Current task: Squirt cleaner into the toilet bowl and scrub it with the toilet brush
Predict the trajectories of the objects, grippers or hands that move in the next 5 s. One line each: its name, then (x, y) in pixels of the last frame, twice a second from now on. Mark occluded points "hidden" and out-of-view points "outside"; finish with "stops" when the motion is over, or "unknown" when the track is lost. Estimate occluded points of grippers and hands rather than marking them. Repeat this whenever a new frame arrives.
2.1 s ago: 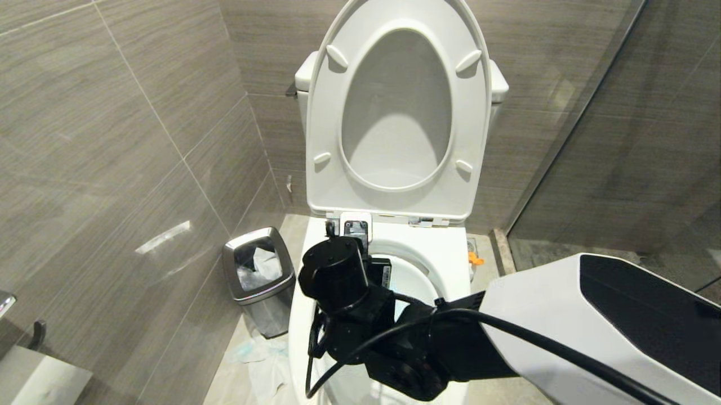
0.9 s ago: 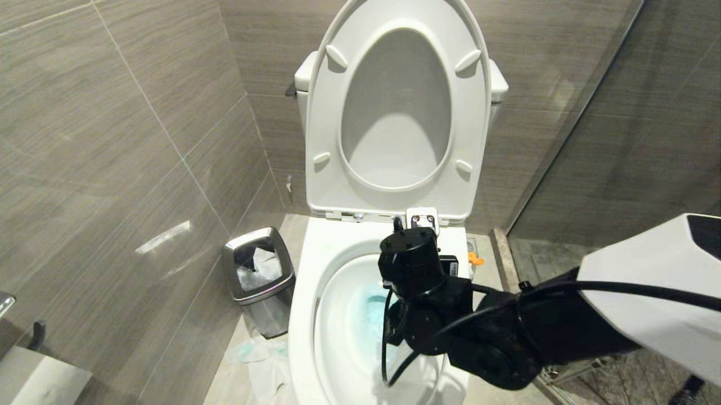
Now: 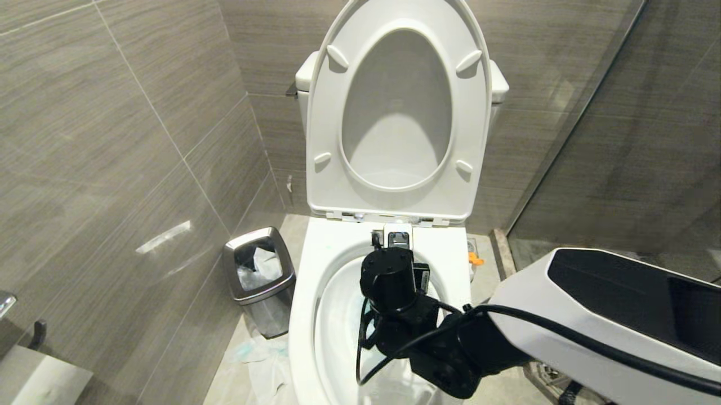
toilet brush with white handle and black bristles: (389, 304) (385, 309) (388, 303) (402, 274) (414, 251) (418, 241) (415, 234) (413, 235) (431, 231) (462, 218) (506, 210)
robot's right gripper: (385, 259) (384, 276) (385, 265) (399, 237) (422, 201) (425, 220) (422, 202) (417, 195) (432, 190) (469, 170) (518, 157)

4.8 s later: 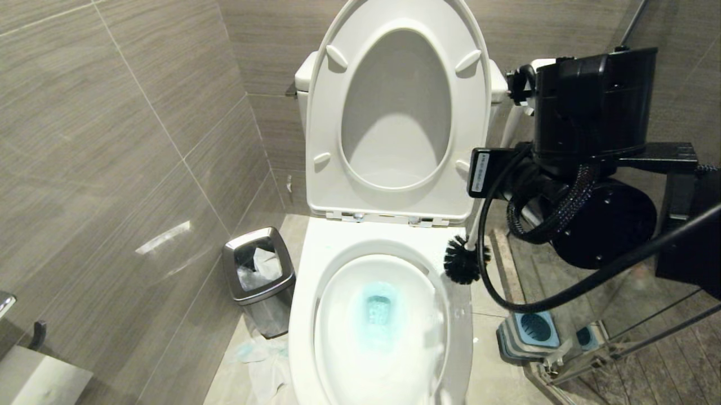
toilet brush with white handle and black bristles: (486, 207) (537, 214) (562, 244) (571, 275) (584, 300) (590, 303) (587, 300) (577, 298) (560, 297) (566, 304) (562, 303)
robot's right gripper: (497, 160) (551, 164) (590, 214) (605, 240) (603, 271) (614, 278) (603, 269) (588, 264) (571, 265) (577, 275) (574, 275)

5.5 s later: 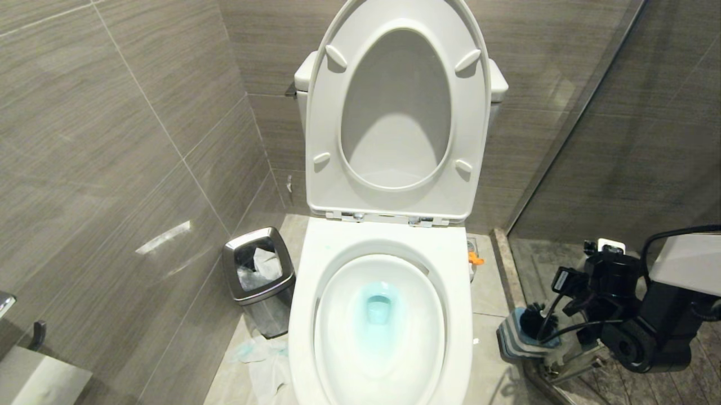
robot's right gripper: (569, 276) (569, 288) (568, 291) (569, 291) (570, 289) (570, 288) (570, 287) (572, 282) (582, 276) (593, 278) (603, 281)

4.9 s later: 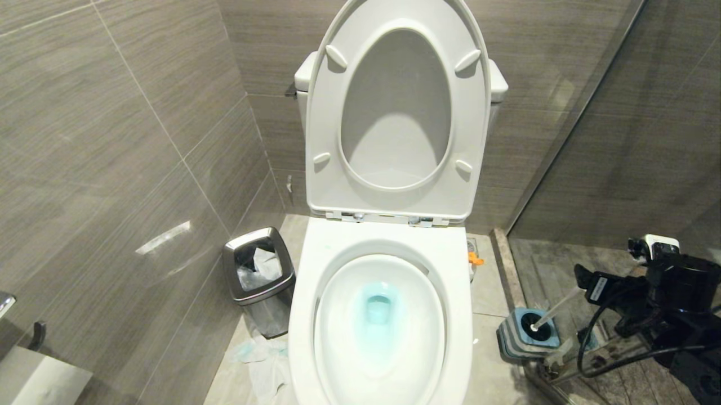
robot's right gripper: (601, 279) (626, 273) (654, 255) (651, 216) (665, 238) (700, 248) outside outside outside outside outside

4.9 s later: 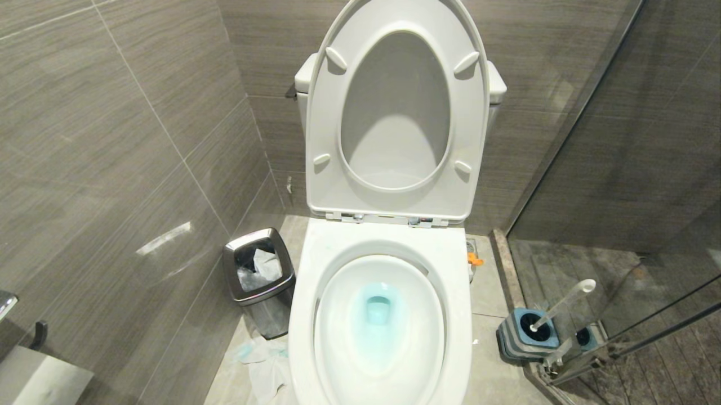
white tissue: hidden hidden hidden hidden hidden hidden hidden hidden hidden (140, 71) (146, 84)
robot's left gripper: outside outside outside outside outside outside outside (4, 98) (121, 56) (142, 67) (149, 86)

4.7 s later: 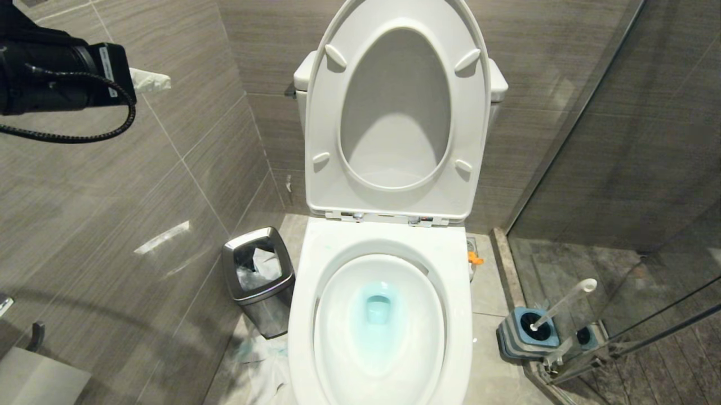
toilet brush with white handle and black bristles: (554, 312) (555, 311) (561, 304) (574, 295) (586, 287) stops
white tissue: (148, 81) (145, 86) (144, 83) (143, 81) (142, 75) (121, 51) (143, 47) (144, 8) hidden hidden hidden
robot's left gripper: (149, 79) (147, 85) (145, 82) (145, 79) (142, 72) (113, 48) (141, 43) outside outside outside outside

